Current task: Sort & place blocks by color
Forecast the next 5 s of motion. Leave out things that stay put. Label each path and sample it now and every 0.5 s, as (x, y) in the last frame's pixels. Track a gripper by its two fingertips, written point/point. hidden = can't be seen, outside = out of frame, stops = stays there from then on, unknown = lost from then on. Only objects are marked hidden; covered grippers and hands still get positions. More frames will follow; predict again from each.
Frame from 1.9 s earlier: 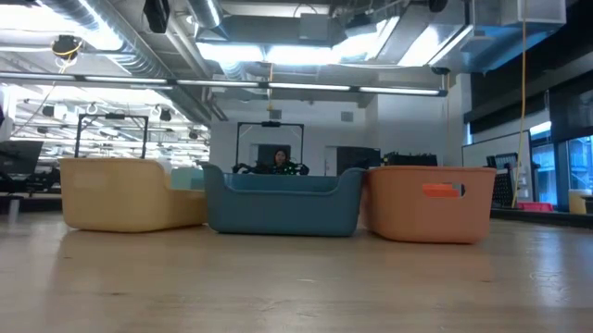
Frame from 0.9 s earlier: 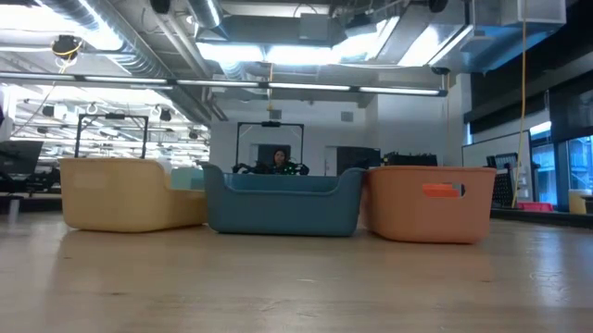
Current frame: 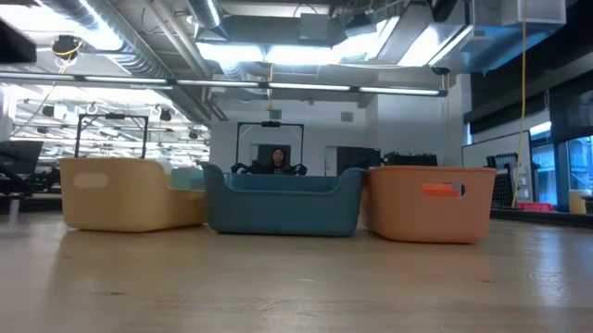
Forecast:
robot's left gripper: outside outside outside outside outside outside outside (226, 6)/outside outside outside outside

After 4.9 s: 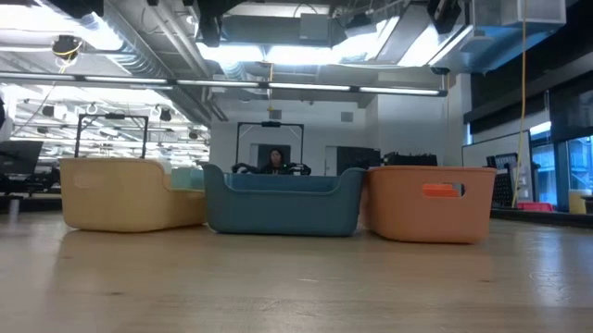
purple block: hidden (279, 41) (284, 145) hidden hidden hidden hidden hidden hidden hidden hidden
robot's left gripper: outside (294, 42)/(295, 30) (289, 169)/(288, 167) (283, 209)/(281, 210) (282, 210)/(280, 212) (285, 204)/(283, 205) (299, 144)/(300, 135) (290, 38)/(292, 18) outside outside outside

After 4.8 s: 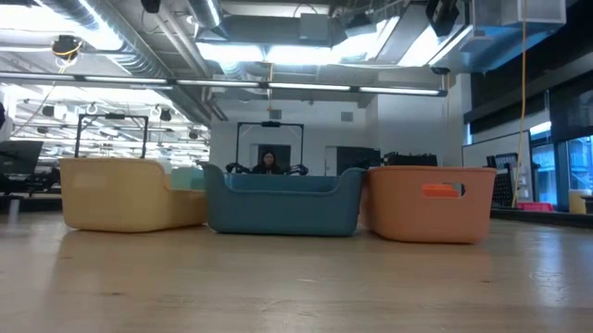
robot's left gripper: outside outside outside outside outside outside outside (144, 19)/(144, 19) (139, 71)/(139, 71) (144, 77)/(144, 77) (144, 77)/(144, 77)

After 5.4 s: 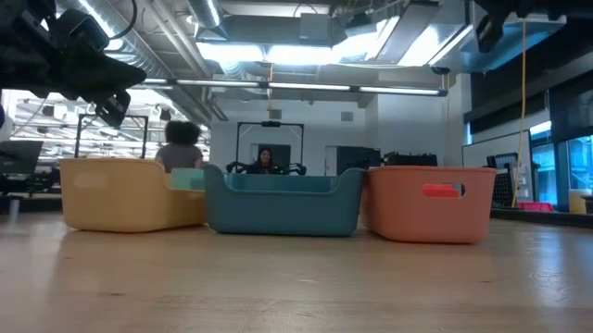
robot's right gripper: outside (453, 36)/(453, 36) (466, 51)/(466, 51) (470, 80)/(469, 80) (474, 77)/(472, 79) stops

